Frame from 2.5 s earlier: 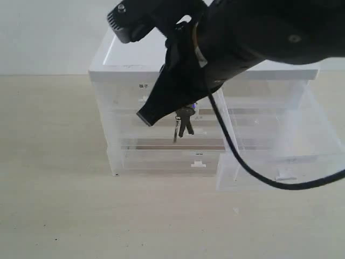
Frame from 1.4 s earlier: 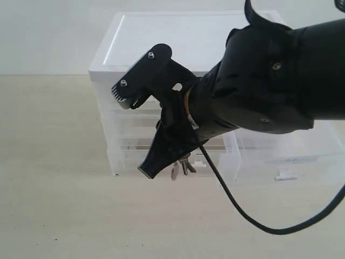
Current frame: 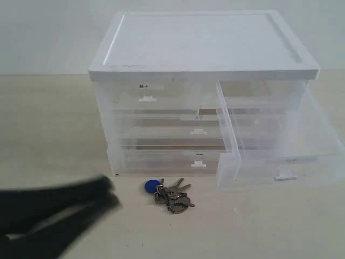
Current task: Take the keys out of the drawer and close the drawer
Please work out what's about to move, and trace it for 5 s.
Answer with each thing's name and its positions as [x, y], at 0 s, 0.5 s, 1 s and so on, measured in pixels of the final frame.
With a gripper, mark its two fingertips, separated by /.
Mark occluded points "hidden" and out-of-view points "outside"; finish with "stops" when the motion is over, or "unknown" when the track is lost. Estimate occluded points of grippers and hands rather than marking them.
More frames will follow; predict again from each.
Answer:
small clear plastic drawer: [279, 137] [279, 137] [278, 135] [272, 116] [270, 110] [265, 101] [260, 94] [257, 91] [254, 89] [252, 86] [248, 83]
white translucent drawer cabinet: [203, 93] [203, 93] [203, 93] [203, 93] [203, 93] [203, 93] [202, 92] [201, 91] [200, 90] [200, 88] [198, 86]
robot's left gripper: [126, 196]/[128, 202] outside [242, 174]/[243, 177] [244, 135]/[246, 138] [241, 128]/[243, 130] [239, 129]/[241, 131] [234, 102]/[235, 104] [233, 104]/[235, 106] [241, 127]/[242, 129] [244, 117]/[246, 118] [240, 97]/[241, 99]
robot's right gripper: outside outside outside outside outside [264, 0]/[264, 0] [261, 0]/[261, 0] [260, 1]/[261, 1] outside outside outside

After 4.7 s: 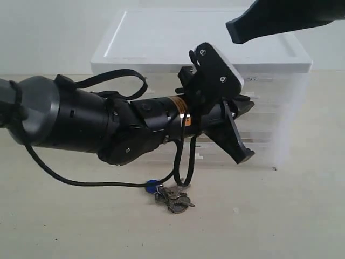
small clear plastic drawer: [251, 85] [246, 83] [246, 83] [246, 82] [246, 82] [246, 81] [245, 80] stops
white translucent drawer cabinet: [200, 87] [197, 85] [197, 85] [197, 85] [197, 84] [197, 83] [197, 83] stops
robot's left gripper: [249, 106]/[251, 108] [240, 97]/[242, 99] [234, 100]/[236, 102] [232, 85]/[234, 87] [230, 96]/[232, 98] [222, 150]/[223, 153] [217, 149]/[218, 151] [210, 153]/[210, 155] [224, 157]/[224, 160] [226, 153]/[226, 155] [224, 150]/[225, 152]
robot's right gripper: outside outside outside [263, 0]/outside outside stops

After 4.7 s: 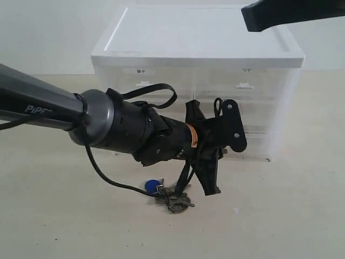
robot's left gripper: [224, 150]/[225, 152] [252, 145]/[253, 148] [85, 28]/[88, 32] outside outside outside outside outside outside stops

